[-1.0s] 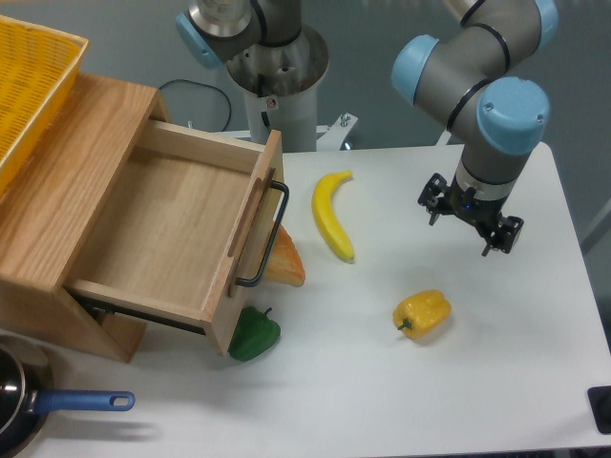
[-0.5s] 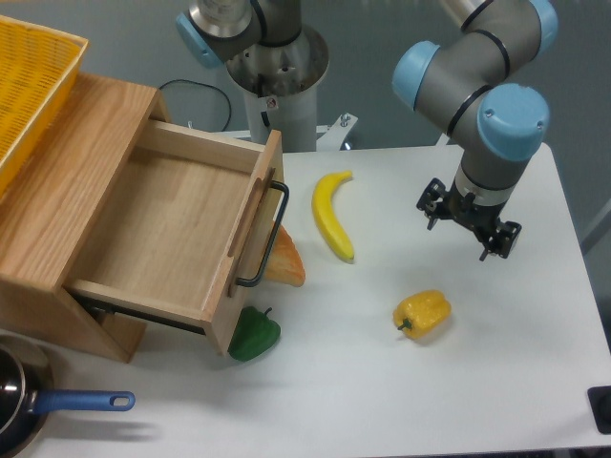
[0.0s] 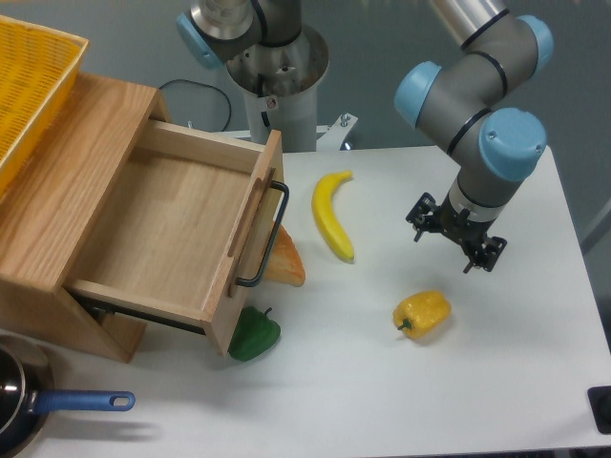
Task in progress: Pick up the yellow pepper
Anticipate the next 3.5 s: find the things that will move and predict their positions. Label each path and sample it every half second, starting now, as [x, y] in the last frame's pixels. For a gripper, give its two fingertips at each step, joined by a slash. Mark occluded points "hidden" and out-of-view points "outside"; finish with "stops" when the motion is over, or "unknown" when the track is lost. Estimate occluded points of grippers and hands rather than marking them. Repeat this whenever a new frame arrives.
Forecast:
yellow bell pepper: [422, 314] [422, 314] [422, 314] [422, 314] [421, 316] [421, 318] [428, 306] [441, 289]
gripper: [464, 268]/[419, 239] [453, 287]/[410, 257] [454, 307]/[412, 276] [459, 319]/[418, 287] [449, 326]/[409, 294] [435, 326]/[413, 307] [430, 314]/[417, 304] [454, 294]/[440, 284]

